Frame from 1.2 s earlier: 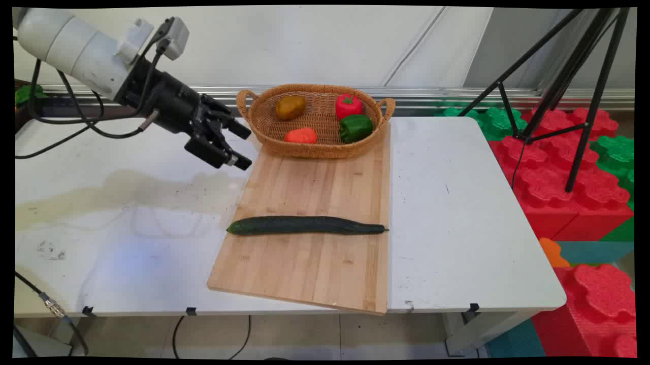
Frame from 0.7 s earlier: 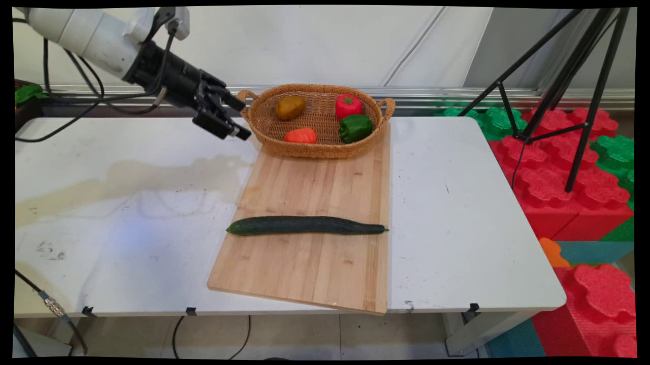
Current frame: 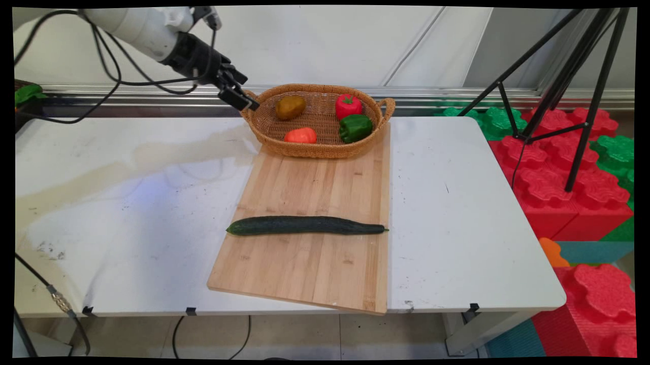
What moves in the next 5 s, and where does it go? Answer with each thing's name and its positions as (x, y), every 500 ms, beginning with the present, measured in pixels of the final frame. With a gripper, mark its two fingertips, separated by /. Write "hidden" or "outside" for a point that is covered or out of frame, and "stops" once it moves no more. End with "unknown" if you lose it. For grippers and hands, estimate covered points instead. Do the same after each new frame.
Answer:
brown kiwi fruit: (290, 106) (290, 106) (290, 106) (290, 106) (291, 107) (296, 110) (298, 109) (298, 106) (298, 103) (292, 95) (287, 87)
black two-finger gripper: (256, 106)/(246, 81) (270, 106)/(259, 80) (284, 110)/(272, 85) (295, 114)/(284, 91) (298, 118)/(289, 96) (299, 122)/(291, 100) (299, 121)/(292, 100) (299, 118)/(292, 98) (299, 115)/(292, 95) (294, 106)/(288, 87) (290, 99)/(283, 79)

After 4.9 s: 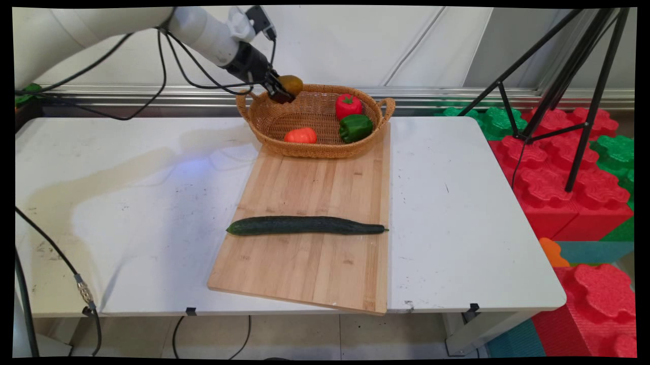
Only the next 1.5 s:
brown kiwi fruit: (287, 87) (284, 85) (280, 103) (280, 127)
black two-finger gripper: (290, 99)/(283, 79) (286, 99)/(278, 78) (281, 117)/(274, 95) (279, 142)/(274, 118)

